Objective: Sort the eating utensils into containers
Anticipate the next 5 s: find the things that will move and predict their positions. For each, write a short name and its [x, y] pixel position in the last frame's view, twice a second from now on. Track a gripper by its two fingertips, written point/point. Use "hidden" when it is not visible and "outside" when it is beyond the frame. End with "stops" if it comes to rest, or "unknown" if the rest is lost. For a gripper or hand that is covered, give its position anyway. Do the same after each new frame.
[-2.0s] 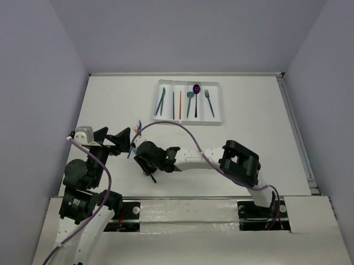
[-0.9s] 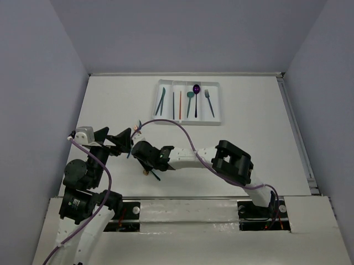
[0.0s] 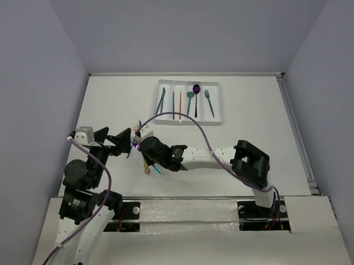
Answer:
iridescent fork: [145, 155] [181, 113] [213, 93] [213, 98] [213, 104] stops
ornate gold fork: [143, 155] [143, 155] [143, 155] [143, 155] [143, 155] [143, 155] [143, 155] [143, 155] [145, 153] [150, 133] [214, 92]
right gripper: [145, 157]/[148, 155] [180, 115]/[184, 114] [212, 96]/[215, 96] [212, 100]/[215, 100] [209, 101]/[218, 101] [159, 135]/[167, 140] [141, 151]/[150, 155] [140, 155]/[147, 154] [143, 154]/[147, 152] [149, 137]/[153, 135] [212, 96]/[216, 96]

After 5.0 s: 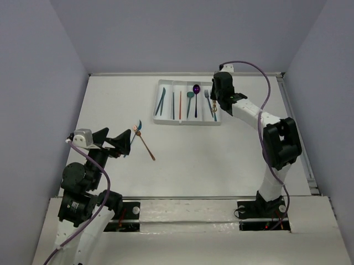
ornate gold fork: [215, 92] [210, 100] [209, 104] stops
blue fork: [133, 139] [133, 139] [133, 139] [133, 139] [133, 139] [136, 139] [146, 140] [150, 140] [185, 109] [213, 97] [213, 100]
right gripper: [212, 96]/[216, 96] [205, 101]/[210, 101] [186, 104]/[196, 105] [134, 148]/[144, 146] [130, 147]/[138, 145] [134, 145]/[138, 145] [145, 149]/[149, 148] [150, 149]/[154, 148] [185, 119]/[188, 118] [212, 106]/[215, 106] [200, 113]/[206, 112]

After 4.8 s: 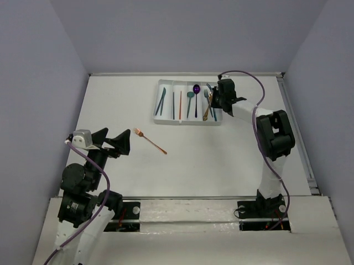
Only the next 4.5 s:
copper fork: [150, 141] [150, 141] [150, 141] [149, 141] [148, 141] [175, 103] [203, 97] [209, 104] stops
left gripper: [107, 128]/[130, 129] [107, 128]/[130, 129] [107, 128]/[130, 129] [107, 128]/[130, 129] [107, 128]/[130, 129] [107, 128]/[130, 129] [108, 129]/[130, 130] [108, 129]/[130, 130] [108, 127]/[130, 130] [98, 123]/[121, 128]
right gripper: [212, 107]/[216, 107] [183, 122]/[192, 121] [158, 147]/[167, 143] [150, 148]/[157, 144] [150, 146]/[153, 144] [176, 111]/[180, 110] [201, 101]/[205, 101] [204, 101]/[213, 101] [223, 99]/[236, 112] [249, 110]/[269, 109]

